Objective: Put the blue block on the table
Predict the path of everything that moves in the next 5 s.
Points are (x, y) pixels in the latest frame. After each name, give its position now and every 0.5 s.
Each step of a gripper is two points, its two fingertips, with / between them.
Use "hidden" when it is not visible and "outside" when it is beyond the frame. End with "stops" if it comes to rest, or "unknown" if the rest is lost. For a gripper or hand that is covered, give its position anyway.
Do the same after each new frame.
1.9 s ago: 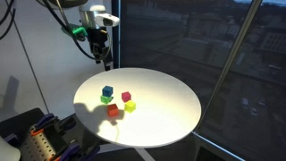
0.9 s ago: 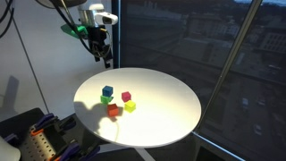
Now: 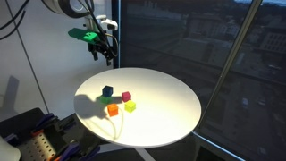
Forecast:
gripper: (108, 66)/(97, 61) (108, 70)/(96, 66) (108, 73)/(95, 71) (108, 77)/(96, 74) (112, 79)/(102, 75) (112, 83)/(103, 79) (112, 85)/(103, 81) (112, 85)/(103, 81) (111, 88)/(102, 84) (113, 90)/(103, 86) (113, 92)/(105, 89)

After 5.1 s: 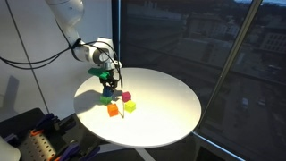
blue block: (108, 91) (109, 91) (110, 89) (111, 86) (115, 84) (121, 87) (127, 90) (133, 95) (138, 99) (141, 102) (143, 105)
gripper: (113, 92)/(105, 89) (113, 92)/(108, 89) (114, 90)/(109, 88) (114, 86)/(109, 84) (119, 84)/(113, 82) (125, 87)/(120, 84) (131, 91)/(125, 88) (137, 97)/(132, 94) (142, 100)/(137, 96) (145, 103)/(141, 99) (147, 106)/(142, 102)

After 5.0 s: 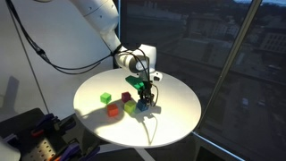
blue block: (143, 105) (143, 107) (144, 112) stops
gripper: (147, 106)/(142, 102) (147, 108)/(143, 104) (149, 107)/(142, 100) (145, 103)/(137, 96) (135, 93)/(127, 87) (126, 87)/(117, 83) (123, 83)/(115, 78) (121, 77)/(112, 73) (116, 73)/(106, 69) (111, 71)/(102, 66) (109, 67)/(100, 63)

